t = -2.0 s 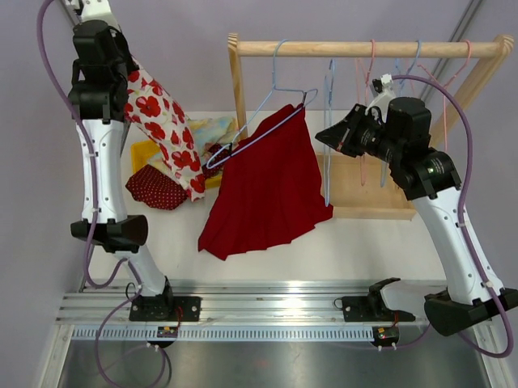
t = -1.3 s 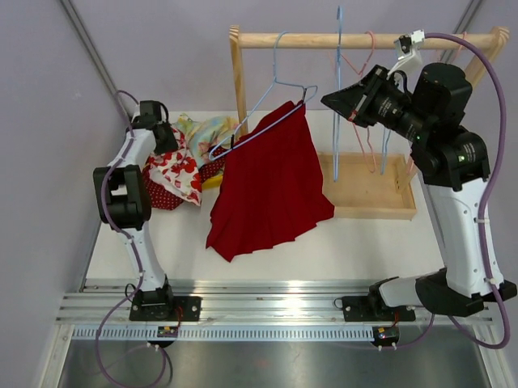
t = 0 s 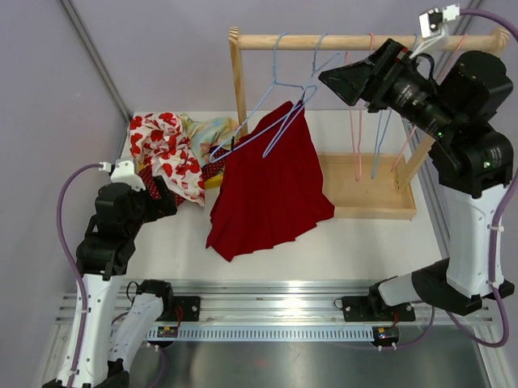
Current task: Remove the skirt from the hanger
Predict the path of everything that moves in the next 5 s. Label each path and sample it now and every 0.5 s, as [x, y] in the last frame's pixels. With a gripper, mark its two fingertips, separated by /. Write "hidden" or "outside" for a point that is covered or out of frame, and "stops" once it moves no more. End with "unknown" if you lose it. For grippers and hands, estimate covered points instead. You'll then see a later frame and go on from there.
dark red skirt: [270, 188] [270, 188] [270, 188] [272, 186] [282, 168] [300, 177] [279, 177] [276, 190] [250, 203] [241, 205] [241, 212]
blue wire hanger: [267, 107] [267, 107] [267, 103] [260, 106] [285, 99] [288, 110] [288, 116] [286, 116] [275, 121] [272, 124] [265, 123]
blue wire hanger: [301, 99] [301, 109] [314, 102] [311, 102] [322, 115] [320, 113] [318, 112] [326, 112] [331, 112] stops
robot's left gripper: [142, 201]/[173, 195] [144, 208]/[175, 201] [144, 208]/[175, 201] [144, 208]/[175, 201] [147, 193]/[177, 189] [217, 157]/[229, 180] [258, 172]/[263, 192] [265, 185]/[265, 186] [226, 198]/[226, 199] [219, 201]/[220, 202] [219, 212]/[219, 212]
robot's right gripper: [319, 74]/[339, 78] [248, 105]/[265, 109] [250, 101]/[266, 105] [246, 105]/[247, 105] [268, 106]/[268, 106] [273, 113]/[273, 113] [271, 120]/[271, 120] [271, 124]/[271, 124] [262, 122]/[262, 122] stops

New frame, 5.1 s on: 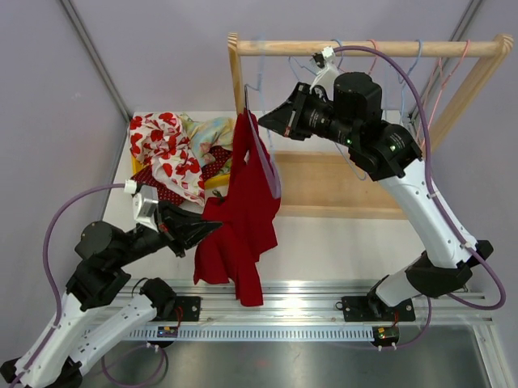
dark red skirt: [240, 214] [241, 214] [246, 194] [250, 194] [227, 211] [197, 162] [169, 106] [181, 149] stops
blue wire hanger: [262, 123] [279, 108] [323, 158] [367, 203] [376, 198] [328, 132] [316, 109] [316, 91] [296, 108] [284, 105] [290, 105]
robot's left gripper: [222, 221]/[222, 221] [222, 216]/[222, 217] [245, 147]/[246, 147] [218, 142]/[218, 142] [177, 155]/[177, 155] [169, 90]/[169, 89] [121, 31]/[121, 31] [168, 143]/[190, 132] [125, 94]/[155, 80] [135, 181]/[166, 175] [146, 206]/[176, 201]
robot's right gripper: [262, 119]/[262, 119] [279, 103]/[279, 103] [320, 149]/[320, 149] [367, 191]/[367, 191] [380, 189]/[380, 189] [323, 124]/[323, 124] [314, 102]/[314, 102] [314, 80]/[314, 80] [304, 107]/[317, 114] [355, 150]/[378, 154] [406, 208]/[428, 219]

